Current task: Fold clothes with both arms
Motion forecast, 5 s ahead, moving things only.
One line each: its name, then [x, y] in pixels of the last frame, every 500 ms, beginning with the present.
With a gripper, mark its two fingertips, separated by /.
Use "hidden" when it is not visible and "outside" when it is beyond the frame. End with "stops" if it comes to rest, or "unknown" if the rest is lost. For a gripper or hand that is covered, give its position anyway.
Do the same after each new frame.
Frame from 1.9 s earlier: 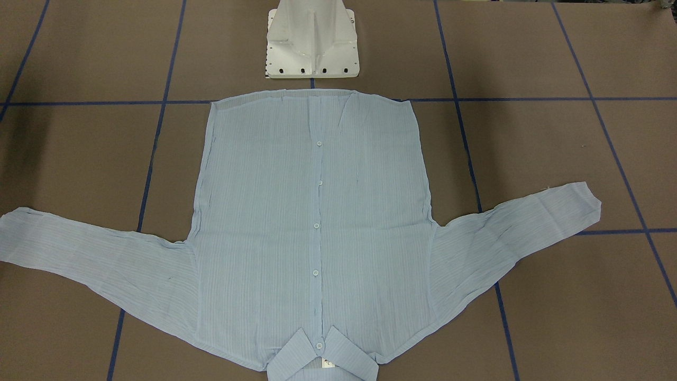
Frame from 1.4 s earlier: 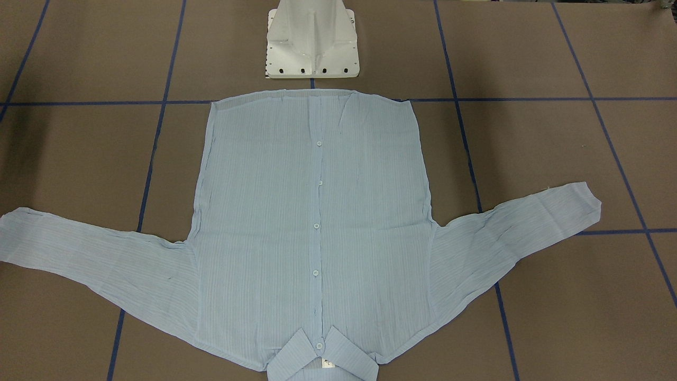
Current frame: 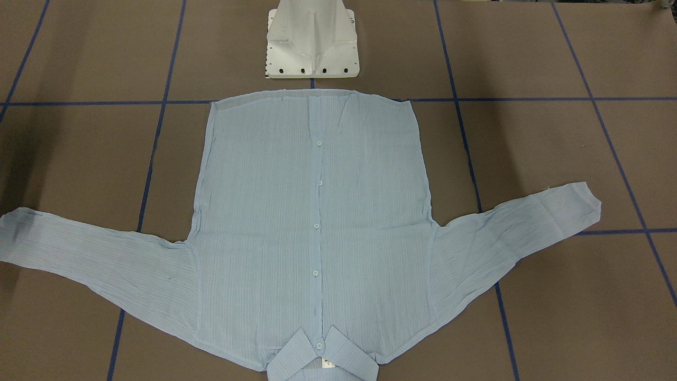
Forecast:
light blue button-up shirt: [307, 238] [307, 238] [307, 238] [307, 238] [310, 238] [313, 238] [319, 237] [326, 235] stops
robot's left gripper: outside outside outside outside outside outside outside outside outside outside/[656, 137] [658, 164]/[627, 156]
robot's right gripper: outside outside [3, 253]/outside [1, 253]/outside outside [75, 237]/[75, 237] [219, 259]/[219, 259] [338, 265]/[338, 265] [367, 263]/[367, 263] [379, 259]/[369, 254] [404, 238]/[374, 223]

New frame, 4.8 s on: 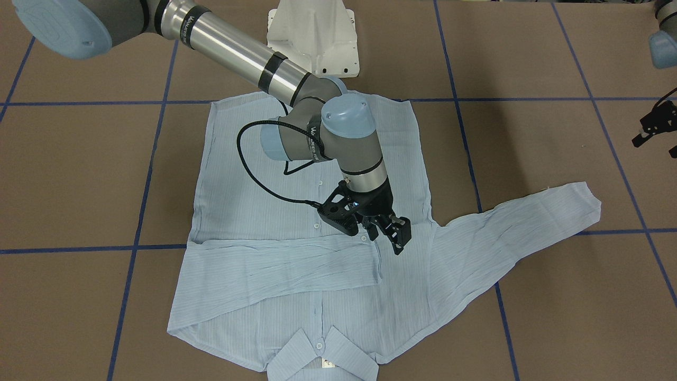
light blue button-up shirt: [331, 234] [331, 234] [331, 234] [331, 234] [331, 234] [331, 234] [331, 234] [331, 234] [329, 234] [323, 235] [314, 233]
robot's left gripper: [670, 156]/[635, 145] [646, 175]/[616, 169] [624, 193]/[596, 187] [613, 203]/[588, 198] [611, 207]/[589, 203] [606, 208]/[586, 204] [603, 207]/[586, 204] [598, 206]/[590, 205] [578, 204]/[578, 203] [445, 199]/[444, 199] [322, 211]/[322, 211]
robot's right gripper: [397, 251]/[376, 240] [399, 226]/[367, 212] [372, 205]/[342, 191] [352, 188]/[323, 175] [351, 182]/[322, 170] [340, 176]/[312, 165] [339, 174]/[311, 163] [339, 173]/[311, 162] [335, 176]/[307, 164] [289, 196]/[260, 183] [235, 209]/[207, 196]

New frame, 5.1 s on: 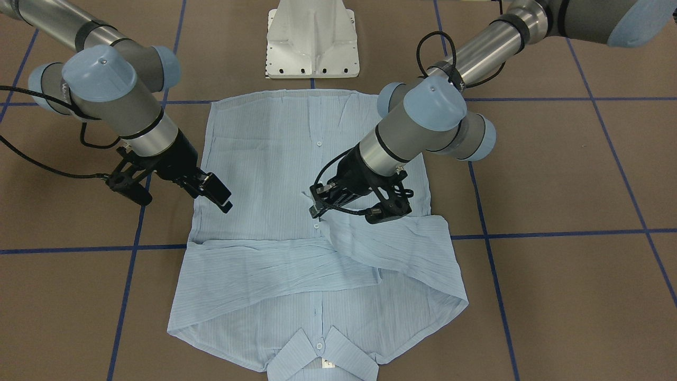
robot's left gripper: [315, 214]/[314, 214] [266, 221]/[265, 222] [254, 200]/[234, 201] [263, 175]/[231, 174] [302, 156]/[276, 153] [311, 157]/[286, 155] [312, 158]/[288, 156] [313, 159]/[288, 156] [313, 160]/[289, 158] [315, 161]/[291, 159] [355, 155]/[333, 157]
robot's right gripper: [229, 209]/[201, 196] [162, 208]/[132, 197] [133, 205]/[102, 194] [149, 184]/[120, 174] [198, 137]/[172, 126] [224, 105]/[197, 91] [233, 104]/[209, 90] [228, 112]/[206, 99] [226, 114]/[207, 103] [216, 110]/[216, 110] [218, 105]/[218, 105]

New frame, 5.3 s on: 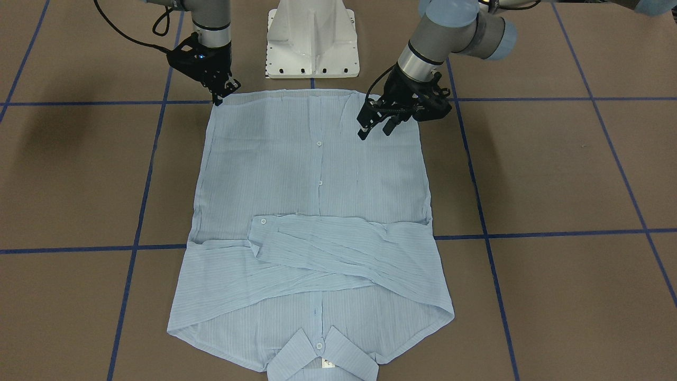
light blue button-up shirt: [312, 233] [312, 233] [312, 233] [312, 233] [312, 233] [312, 233] [312, 233] [312, 233] [312, 233] [312, 235] [312, 248]
robot's left gripper: [384, 135]/[361, 138] [416, 114]/[394, 119] [418, 107]/[398, 113] [416, 109]/[400, 114] [415, 110]/[402, 114] [413, 110]/[402, 113] [411, 109]/[402, 112] [406, 106]/[404, 107] [398, 96]/[398, 96] [390, 114]/[390, 114] [411, 154]/[410, 154]
robot's right gripper: [218, 105]/[218, 105] [219, 105]/[219, 105] [220, 106]/[220, 106] [220, 106]/[220, 106] [220, 106]/[220, 106] [221, 106]/[221, 106] [223, 106]/[223, 106] [225, 105]/[225, 105] [224, 107]/[224, 107] [216, 125]/[216, 125] [191, 154]/[191, 153]

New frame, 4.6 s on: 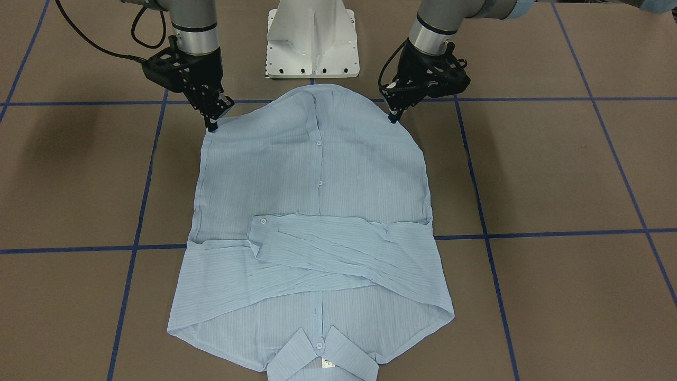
light blue button-up shirt: [312, 236] [312, 251] [312, 266] [313, 273] [313, 279] stops
robot's left gripper: [393, 122]/[393, 123] [417, 166]/[416, 166] [437, 215]/[437, 216] [443, 253]/[443, 253] [450, 286]/[450, 286] [455, 295]/[455, 295] [455, 298]/[454, 298] [451, 301]/[451, 301] [458, 302]/[457, 302] stops
robot's right gripper: [212, 131]/[212, 131] [187, 163]/[187, 163] [180, 221]/[180, 221] [174, 279]/[174, 279] [172, 306]/[172, 306] [180, 312]/[180, 312] [179, 315]/[178, 315] [171, 320]/[171, 320] [185, 324]/[173, 317] [199, 306]/[166, 288] [210, 237]/[181, 223]

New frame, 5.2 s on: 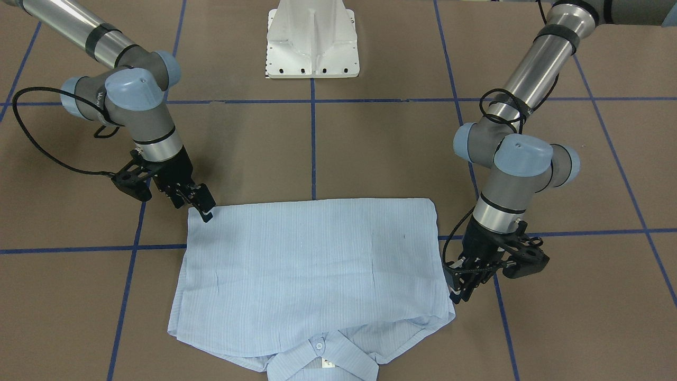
light blue button-up shirt: [313, 280] [313, 280] [313, 280] [311, 275] [289, 223] [273, 183] [267, 165] [262, 147] stops
robot's left gripper: [462, 300]/[454, 302] [464, 298]/[455, 300] [467, 297]/[458, 299] [467, 297]/[458, 299] [447, 287]/[439, 289] [418, 240]/[410, 241] [387, 194]/[379, 195] [378, 162]/[366, 165] [370, 152]/[356, 156] [373, 149]/[359, 154] [374, 150]/[361, 155]
robot's right gripper: [208, 221]/[182, 208] [201, 215]/[181, 203] [204, 220]/[196, 214] [198, 215]/[198, 215] [208, 135]/[207, 135] [222, 36]/[222, 36] [223, 22]/[207, 12] [234, 74]/[205, 54] [231, 108]/[200, 89] [235, 118]/[204, 100] [236, 118]/[206, 100]

